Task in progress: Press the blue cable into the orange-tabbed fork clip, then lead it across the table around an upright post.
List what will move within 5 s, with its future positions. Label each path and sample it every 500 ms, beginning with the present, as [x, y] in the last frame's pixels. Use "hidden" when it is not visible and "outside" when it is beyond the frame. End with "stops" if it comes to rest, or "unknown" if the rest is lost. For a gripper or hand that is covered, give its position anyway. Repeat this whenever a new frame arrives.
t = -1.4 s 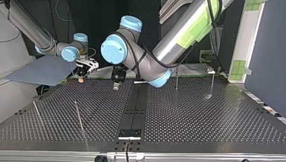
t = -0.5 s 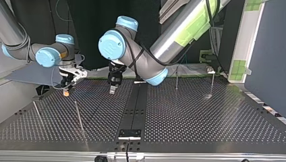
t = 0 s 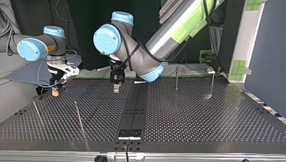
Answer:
blue cable: [112, 88] [108, 88] [104, 88] [101, 88] [103, 87] [106, 86] stops
robot's left gripper: [117, 88] [111, 84] [110, 83] [101, 82] [87, 82] [76, 84] [82, 87] [84, 95] [87, 95] [90, 97] [94, 98]
robot's right gripper: [59, 91] [41, 98] [32, 91] [33, 90] [42, 91] [48, 91] [47, 91] [48, 91] [51, 91] [56, 91] [56, 91]

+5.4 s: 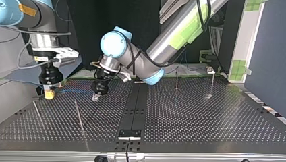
blue cable: [107, 90] [104, 101] [102, 107] [101, 109] [103, 109] [102, 109] [103, 109] stops
robot's left gripper: [95, 100] [88, 115] [87, 123] [89, 121] [91, 121] [94, 115] [98, 116] [102, 113] [105, 110] stops
robot's right gripper: [53, 93] [52, 100] [41, 111] [40, 114] [47, 113] [41, 115] [46, 112] [53, 108] [60, 100] [71, 88] [77, 82]

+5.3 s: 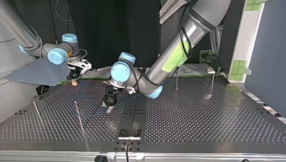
robot's left gripper: [107, 109] [107, 110] [108, 110] [109, 111] [110, 110] [111, 111] [112, 110] [114, 107] [123, 103] [126, 102] [127, 104]
robot's right gripper: [76, 81] [82, 75] [83, 72] [88, 67] [89, 63] [86, 63] stops

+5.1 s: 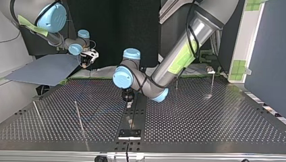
blue cable: [104, 111] [105, 109] [105, 107] stops
robot's left gripper: [128, 104] [127, 102] [118, 100] [104, 95] [93, 100] [90, 103] [86, 101] [93, 103] [103, 102] [104, 101] [108, 100]

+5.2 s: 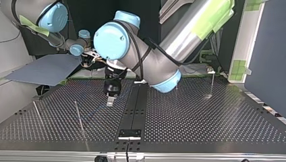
robot's left gripper: [110, 101] [115, 101] [118, 97] [124, 88] [129, 80] [134, 71] [139, 62] [144, 53] [152, 42] [157, 34] [155, 36]

